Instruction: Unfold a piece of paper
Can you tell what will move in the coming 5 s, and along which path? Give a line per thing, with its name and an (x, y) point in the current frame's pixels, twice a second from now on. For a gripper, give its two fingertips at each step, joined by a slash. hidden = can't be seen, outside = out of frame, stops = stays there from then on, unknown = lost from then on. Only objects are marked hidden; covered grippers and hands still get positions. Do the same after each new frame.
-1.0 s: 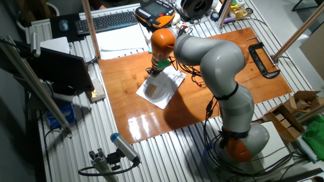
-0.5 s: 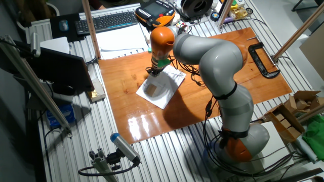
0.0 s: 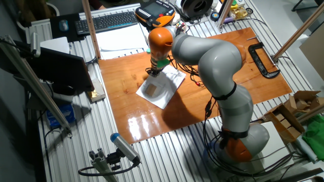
gripper: (155, 75)/(155, 75) (154, 76)/(154, 76) (153, 76)/(153, 76) (153, 77)/(153, 77) (153, 77)/(153, 77) (156, 76)/(156, 76) (160, 77)/(160, 77) (161, 79)/(161, 79) (160, 80)/(160, 80) (161, 79)/(161, 79) (160, 75)/(160, 75)

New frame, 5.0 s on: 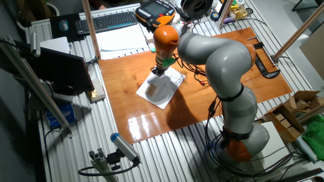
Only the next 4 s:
gripper: (160, 75)/(160, 75) (159, 73)/(159, 73) (162, 73)/(162, 73) (163, 74)/(163, 73) (163, 74)/(163, 74) (163, 74)/(163, 74) (163, 74)/(163, 74) (163, 74)/(163, 74) (169, 70)/(169, 70)

